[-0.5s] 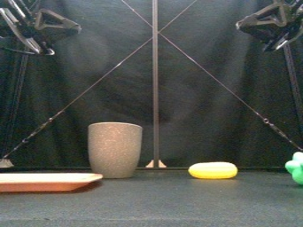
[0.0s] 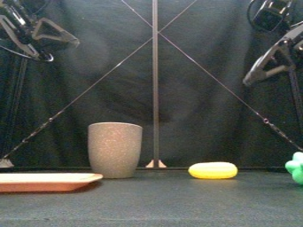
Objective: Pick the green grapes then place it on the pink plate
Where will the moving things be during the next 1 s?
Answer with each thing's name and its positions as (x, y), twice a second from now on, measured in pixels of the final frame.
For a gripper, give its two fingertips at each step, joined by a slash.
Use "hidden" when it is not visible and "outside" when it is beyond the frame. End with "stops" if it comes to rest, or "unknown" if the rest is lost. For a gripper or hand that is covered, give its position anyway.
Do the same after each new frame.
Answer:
left gripper: (79, 42)/(77, 45) (81, 41)/(80, 44) (84, 38)/(83, 41)
right gripper: (244, 82)/(247, 85) (249, 94)/(253, 97) (294, 138)/(299, 139)

